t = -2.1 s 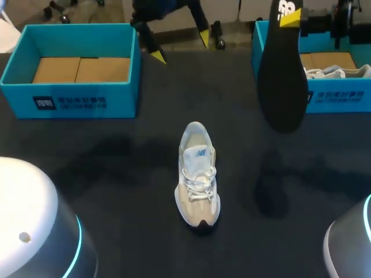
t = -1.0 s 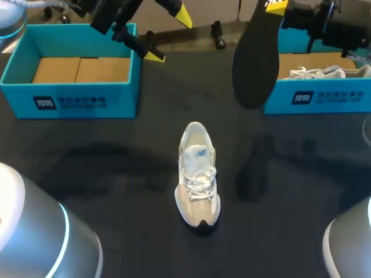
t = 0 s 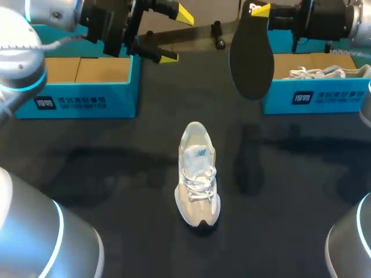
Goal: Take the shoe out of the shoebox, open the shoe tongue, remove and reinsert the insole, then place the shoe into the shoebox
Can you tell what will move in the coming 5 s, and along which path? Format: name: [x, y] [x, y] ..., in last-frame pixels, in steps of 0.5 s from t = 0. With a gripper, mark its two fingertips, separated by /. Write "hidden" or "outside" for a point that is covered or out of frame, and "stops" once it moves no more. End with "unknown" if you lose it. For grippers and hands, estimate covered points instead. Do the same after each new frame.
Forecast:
black and blue insole: [253, 48] [243, 48] [232, 47] [227, 52] [225, 52] [224, 45] [218, 45] [210, 46] [205, 46] [204, 45] [202, 44]
robot's left gripper: [193, 24]/[179, 57] [199, 27]/[193, 59] [208, 30]/[206, 60] [218, 26]/[216, 57] [221, 37]/[220, 52] [223, 42]/[223, 44] [218, 43]/[218, 45] [208, 44]/[208, 46] [204, 41]/[204, 44] [203, 41]/[203, 43] [200, 39]/[200, 41]
robot's right gripper: [251, 15]/[251, 16] [238, 11]/[238, 12] [226, 14]/[226, 15] [217, 22]/[217, 23] [217, 20]/[217, 21] [219, 12]/[220, 27] [232, 9]/[233, 42] [257, 18]/[255, 48] [268, 25]/[263, 55] stops

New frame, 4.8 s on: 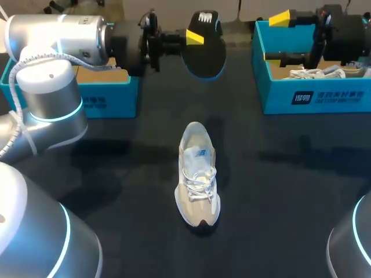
black and blue insole: [204, 46] [200, 42] [202, 37] [203, 36] [205, 42] [208, 52] [211, 60] [214, 65] [216, 66] stops
robot's left gripper: [203, 42]/[203, 45] [196, 38]/[196, 40] [202, 35]/[202, 37] [203, 32]/[203, 34] [205, 40]/[205, 40] [206, 42]/[206, 41] [209, 49]/[209, 47] [211, 50]/[211, 48] [215, 51]/[214, 49] stops
robot's right gripper: [269, 25]/[264, 55] [269, 25]/[264, 55] [269, 25]/[264, 55] [269, 25]/[264, 55] [269, 25]/[264, 55] [269, 25]/[264, 55] [263, 25]/[262, 56] [256, 17]/[262, 50] [242, 2]/[258, 36] outside/[253, 25] outside/[254, 14]

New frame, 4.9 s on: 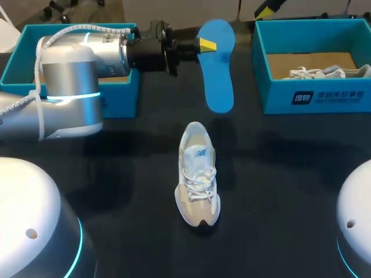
robot's right gripper: outside/[252, 16] [216, 1]/[255, 15] [211, 10]/[252, 18] [206, 9]/[247, 15] [206, 9]/[247, 16] [213, 6]/[253, 13] [227, 7]/[267, 18] [231, 6]/[268, 23] [244, 6]/[276, 26] [251, 0]/[278, 25] [256, 9]/[276, 35]

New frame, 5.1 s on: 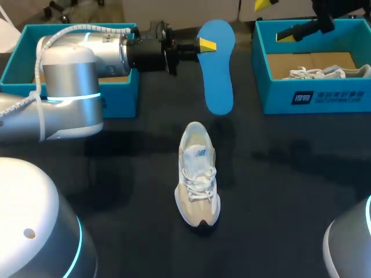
black and blue insole: [217, 65] [217, 65] [217, 65] [217, 65] [217, 65] [207, 54] [202, 44] [199, 36] [198, 34] [197, 39] [190, 50]
robot's left gripper: [216, 49]/[216, 47] [216, 49]/[216, 47] [216, 49]/[216, 47] [216, 49]/[216, 47] [216, 49]/[216, 47] [207, 43]/[207, 42] [201, 45]/[201, 45] [198, 35]/[198, 37] [198, 38]/[198, 40] [197, 43]/[197, 46] [189, 51]/[189, 54]
robot's right gripper: [256, 11]/[275, 38] [257, 25]/[270, 52] [258, 39]/[266, 66] [258, 45]/[262, 72] stops

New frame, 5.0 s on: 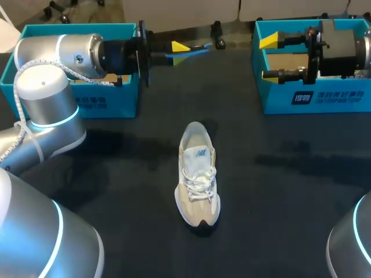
black and blue insole: [190, 50] [190, 52] [191, 53] [199, 47] [207, 45] [213, 43] [218, 43] [219, 41] [219, 41] [220, 37] [219, 33]
robot's left gripper: [189, 51]/[189, 54] [187, 50]/[188, 53] [190, 53]/[190, 54] [199, 48]/[199, 50] [207, 46]/[207, 48] [214, 45]/[214, 47] [217, 44]/[217, 46] [219, 44]/[219, 46] [218, 43]/[219, 47] [208, 25]/[210, 52] [192, 26]/[191, 62]
robot's right gripper: [260, 47]/[262, 74] [260, 47]/[262, 74] [244, 49]/[247, 75] [232, 47]/[235, 70] [223, 52]/[225, 62] [219, 51]/[220, 58] [218, 50]/[219, 56] [218, 53]/[219, 54] [218, 54]/[218, 55] [218, 51]/[218, 52] [218, 43]/[219, 44]

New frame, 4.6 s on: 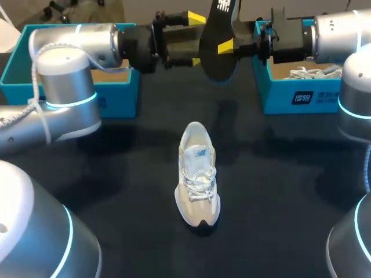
black and blue insole: [220, 36] [218, 32] [217, 28] [216, 24] [216, 24] [216, 24] [207, 34] [198, 44] [192, 55] [192, 60] [192, 61]
robot's left gripper: [204, 22]/[206, 54] [190, 27]/[188, 64] [183, 35]/[179, 70] [183, 34]/[179, 70] [182, 35]/[179, 70] [178, 45]/[173, 79] [171, 60]/[163, 90] [165, 84]/[159, 111] [161, 98]/[154, 123] [162, 100]/[155, 126] [158, 106]/[151, 130]
robot's right gripper: [219, 51]/[219, 52] [218, 44]/[218, 45] [216, 42]/[216, 42] [216, 41]/[216, 42] [216, 41]/[216, 41] [215, 41]/[216, 41] [208, 52]/[208, 52] [199, 68]/[199, 68] [193, 84]/[193, 83] stops

